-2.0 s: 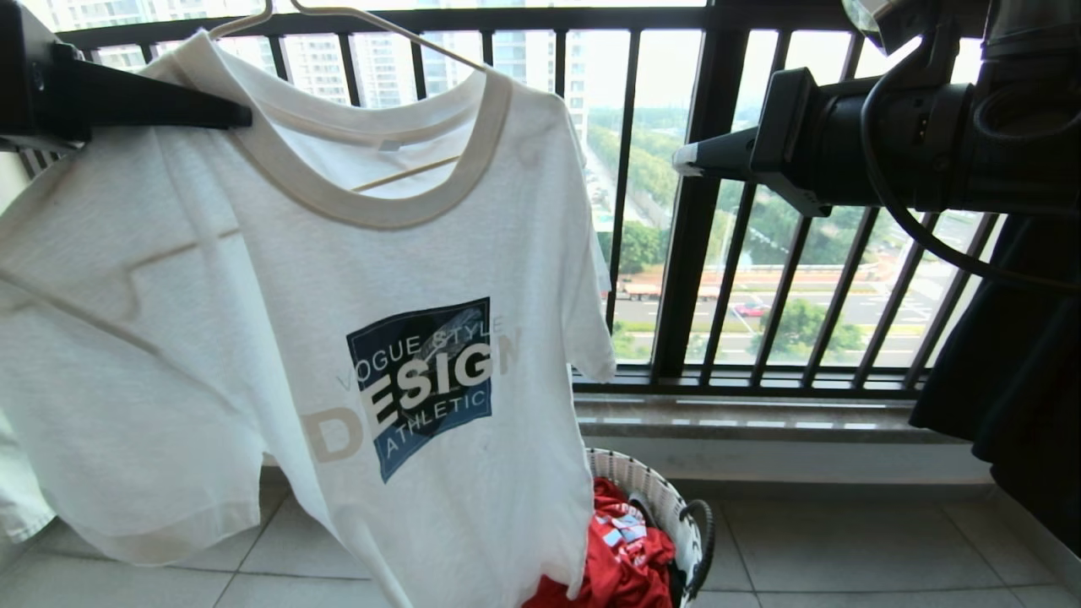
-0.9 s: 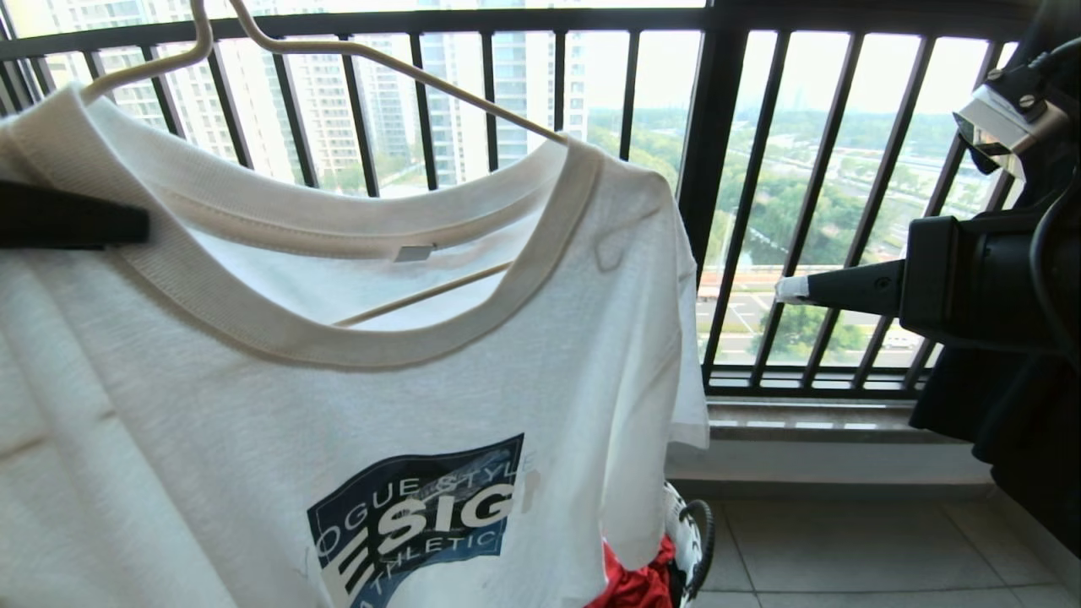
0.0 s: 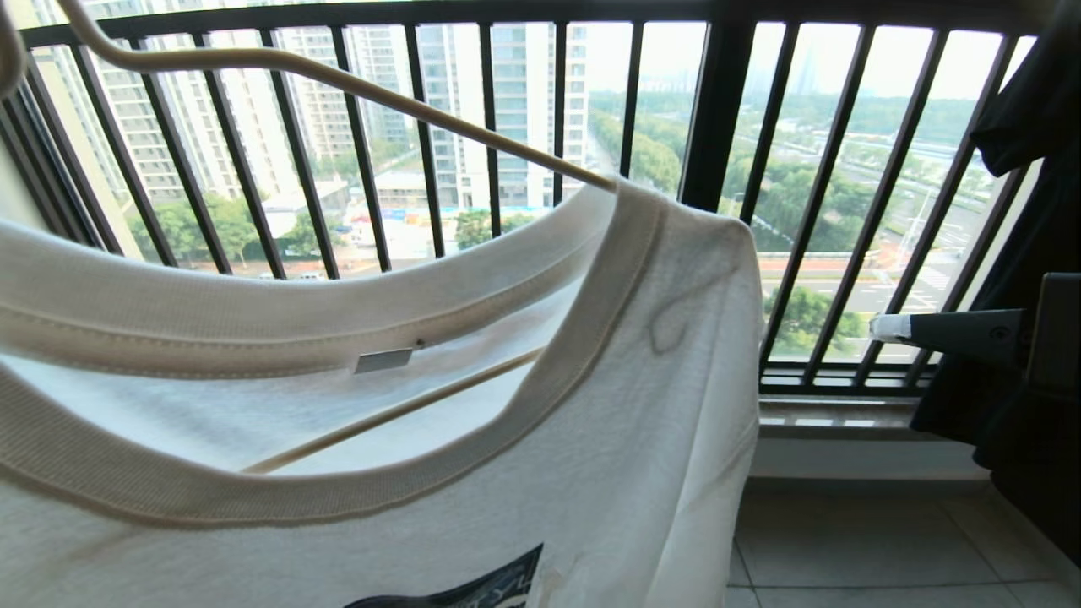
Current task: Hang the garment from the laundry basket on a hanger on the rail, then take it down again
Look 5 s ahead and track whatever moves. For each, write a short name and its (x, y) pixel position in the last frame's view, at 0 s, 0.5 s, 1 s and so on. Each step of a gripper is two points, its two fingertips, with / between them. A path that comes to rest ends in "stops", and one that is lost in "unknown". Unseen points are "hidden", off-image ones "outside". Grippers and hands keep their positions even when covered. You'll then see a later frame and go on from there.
white printed T-shirt: (363, 431) (363, 426) (384, 429) (379, 432) (375, 443) (377, 449) (379, 459) (381, 469) (377, 472) (369, 470) (346, 469)
beige wire hanger: (211, 279) (197, 274) (194, 274) (189, 281) (189, 301) (187, 311) (186, 328) (186, 354) (189, 360) (194, 355) (206, 351)
robot's left gripper: outside outside outside outside outside outside outside outside outside outside (48, 433)/(28, 443)
robot's right gripper: (884, 326)/(886, 326) (900, 319)/(901, 320) (912, 318)/(913, 318) (917, 325)/(918, 325) (917, 326)/(918, 327) (920, 337)/(921, 337) (921, 336)/(922, 337) (922, 342)/(923, 342) (924, 342)/(925, 343) (891, 316)/(892, 317) (874, 291)/(876, 292)

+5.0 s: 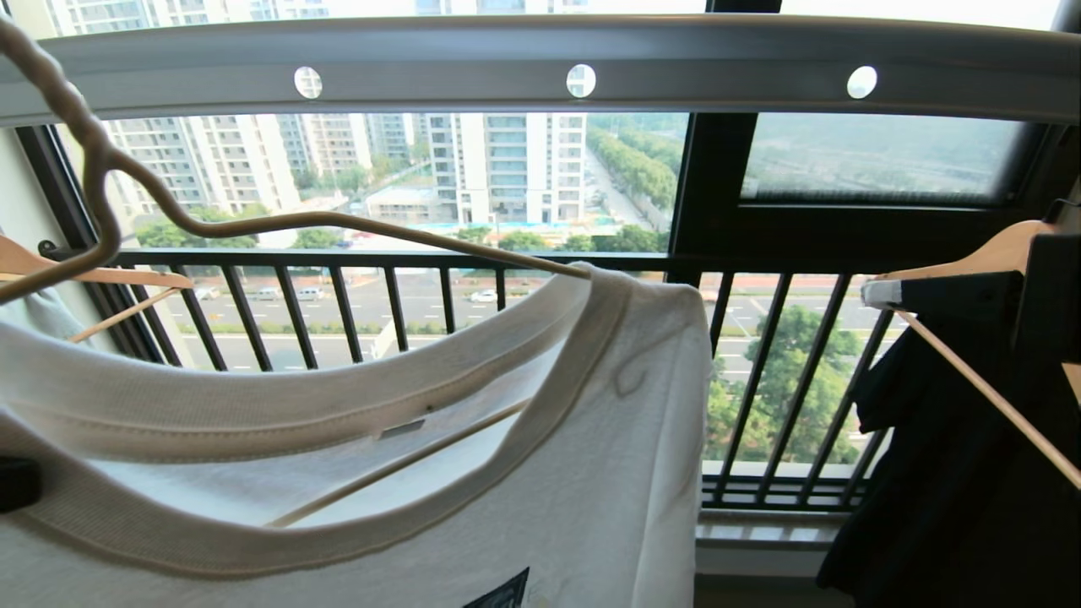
white printed T-shirt: (346, 469) (320, 468) (294, 467) (275, 465) (259, 457) (240, 448) (232, 445) (226, 444) (220, 443) (220, 445) (230, 445)
beige wire hanger: (206, 351) (215, 342) (224, 333) (222, 327) (193, 322) (154, 307) (135, 304) (122, 304) (110, 304) (117, 315) (143, 312)
robot's left gripper: (48, 433)/(28, 443) (109, 410)/(98, 416) (153, 383)/(148, 387) (155, 381)/(154, 383) (127, 374)/(128, 376) (96, 354)/(98, 354) (73, 361)/(77, 361) (53, 370)/(58, 369) (53, 364)/(58, 364) (60, 369)/(66, 369) (59, 381)/(65, 380)
robot's right gripper: (874, 291)/(876, 292) (856, 303)/(857, 304) (847, 308)/(849, 308) (836, 316)/(838, 316) (830, 321)/(832, 321) (828, 324)/(829, 324) (825, 328)/(826, 328) (823, 330)/(824, 330) (815, 333)/(817, 334) (808, 340)/(809, 340) (802, 347)/(803, 347)

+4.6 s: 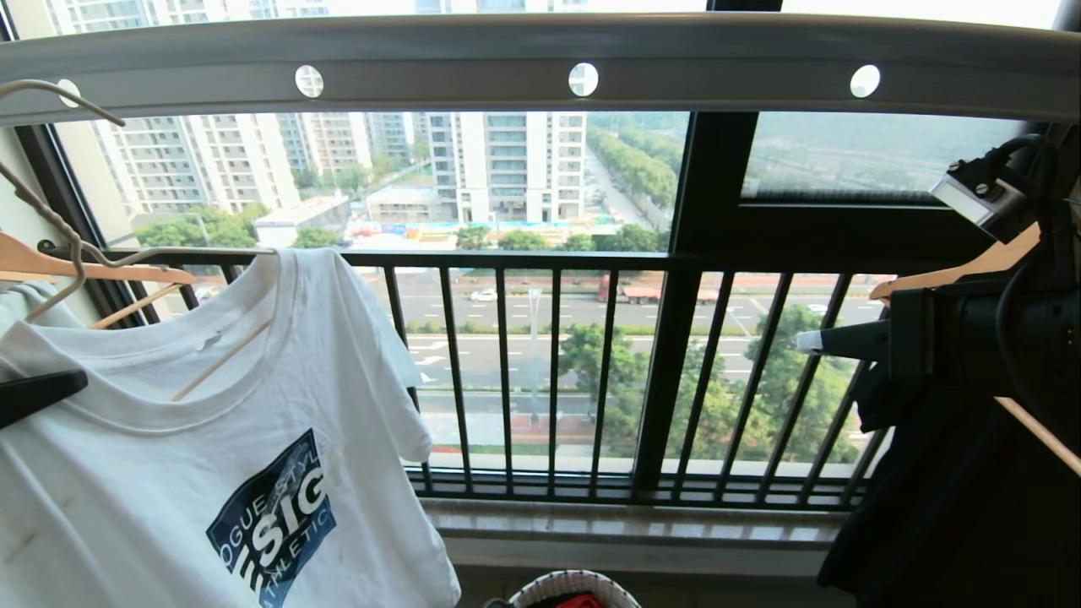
white printed T-shirt: (220, 446) (232, 445) (245, 443) (253, 441) (253, 436) (256, 432) (268, 428) (280, 424) (291, 429) (309, 432) (314, 433)
beige wire hanger: (118, 317) (149, 311) (179, 305) (204, 297) (216, 286) (231, 275) (252, 267) (273, 259) (292, 274) (306, 288) (312, 289)
robot's left gripper: (63, 372)/(68, 372) (65, 382)/(70, 382) (137, 348)/(141, 349) (171, 340)/(175, 340) (194, 316)/(197, 316) (210, 307)/(214, 306) (254, 276)/(258, 276) (266, 273)/(270, 273) (277, 291)/(282, 292) (294, 312)/(299, 312) (289, 314)/(297, 315)
robot's right gripper: (807, 341)/(808, 341) (800, 347)/(802, 347) (790, 342)/(792, 342) (783, 339)/(784, 339) (774, 344)/(775, 344) (771, 345)/(773, 345) (770, 340)/(771, 340) (772, 339)/(773, 339) (775, 334)/(776, 334) (789, 275)/(789, 276) (795, 272)/(795, 273)

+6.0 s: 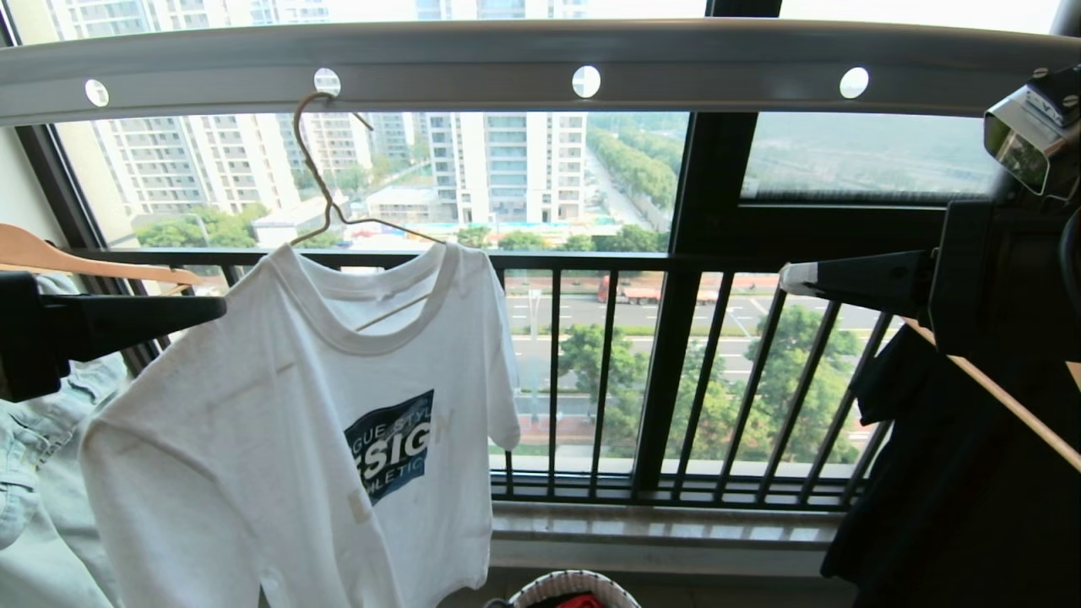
white printed T-shirt: (301, 436) (341, 426) (299, 436) (283, 441) (299, 437) (304, 437) (304, 435) (315, 430) (313, 432) (295, 440) (279, 443)
beige wire hanger: (316, 284) (341, 273) (309, 286) (296, 293) (306, 293) (311, 290) (316, 283) (320, 282) (307, 291) (294, 296) (290, 296)
robot's left gripper: (138, 300)/(221, 300) (93, 327)/(136, 326) (41, 453)/(45, 453) outside outside/(33, 576) (15, 547)/(129, 564) (79, 538)/(147, 545) (121, 546)/(126, 546) (127, 591)/(132, 592) outside outside
robot's right gripper: (792, 275)/(793, 276) (792, 276)/(793, 277) (789, 277)/(790, 278) (788, 277)/(789, 278) (776, 287)/(777, 288) (776, 286)/(777, 287) (781, 283)/(782, 284) (778, 286)/(779, 287) stops

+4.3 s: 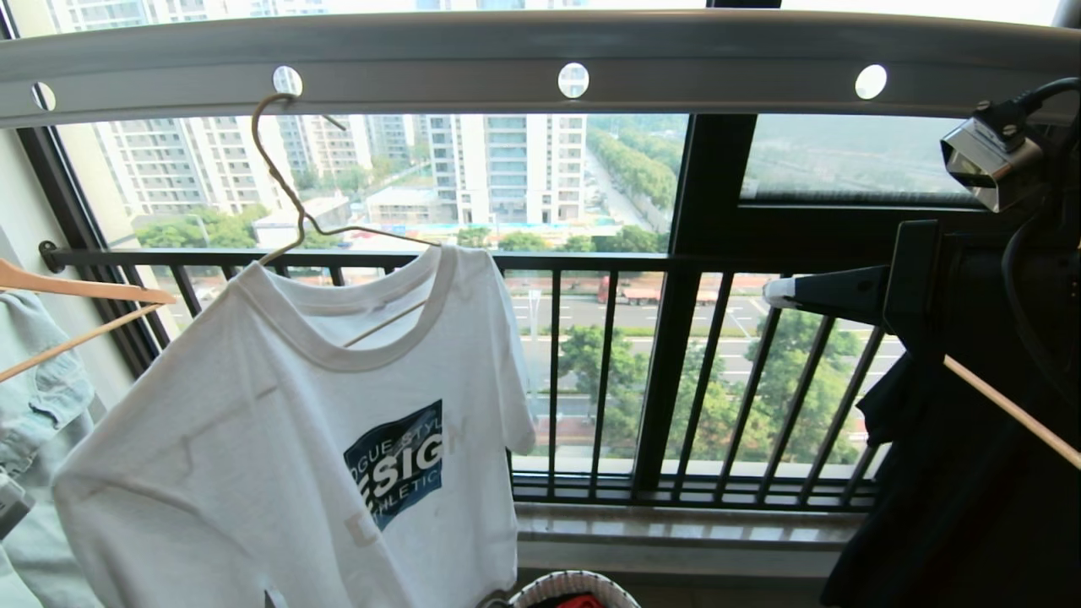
white printed T-shirt: (301, 439) (284, 442) (307, 436) (336, 428) (311, 434) (301, 435) (312, 434) (313, 436) (304, 434) stops
beige wire hanger: (296, 296) (292, 296) (314, 284) (337, 274) (318, 280) (305, 285) (307, 290) (301, 294) (294, 294) (283, 294) (294, 293)
robot's left gripper: outside outside outside (30, 524)/(132, 559) (106, 469)/(214, 499) (156, 480)/(211, 496) (164, 497)/(169, 498) (157, 515)/(162, 517) (154, 547)/(159, 549) (151, 575)/(156, 577) (143, 564)/(157, 569)
robot's right gripper: (775, 290)/(776, 290) (775, 289)/(776, 290) (770, 294)/(771, 295) (764, 301)/(765, 302) (758, 307)/(759, 308) (753, 312)/(754, 313) (747, 318)/(748, 318) stops

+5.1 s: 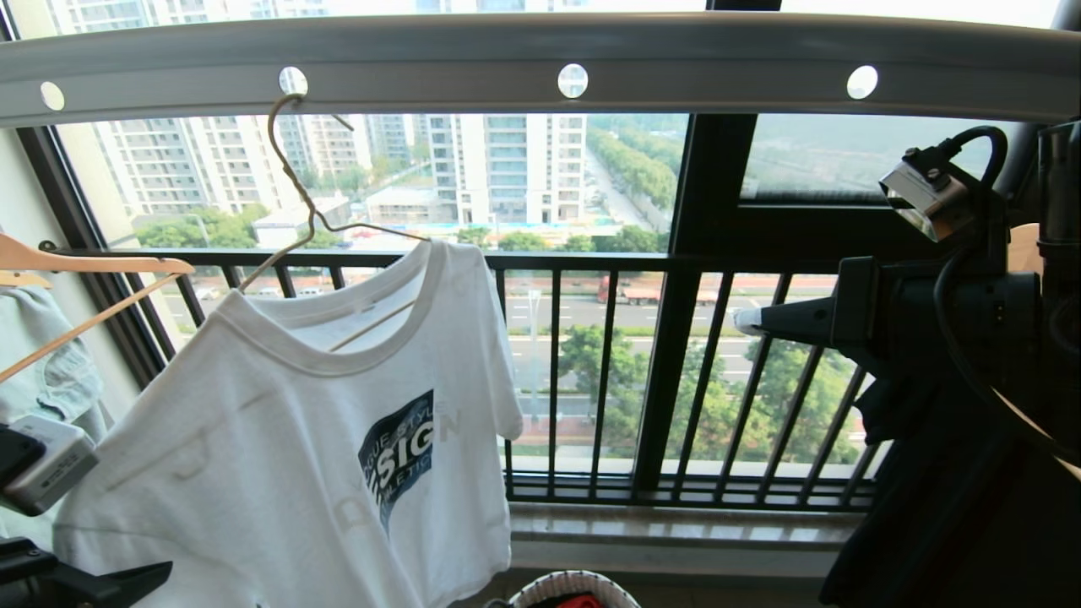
white printed T-shirt: (299, 439) (310, 437) (322, 435) (328, 435) (314, 439) (300, 442) (302, 443) (318, 440) (326, 437) (314, 438) (276, 445)
beige wire hanger: (297, 292) (311, 288) (325, 284) (333, 281) (319, 285) (305, 289) (309, 288) (327, 283) (332, 279) (314, 281) (284, 292)
robot's left gripper: (129, 555)/(165, 567) (31, 538)/(122, 577) outside outside outside outside outside outside stops
robot's right gripper: (745, 319)/(746, 320) (743, 321)/(744, 322) (739, 347)/(740, 347) (849, 379)/(850, 379) outside outside stops

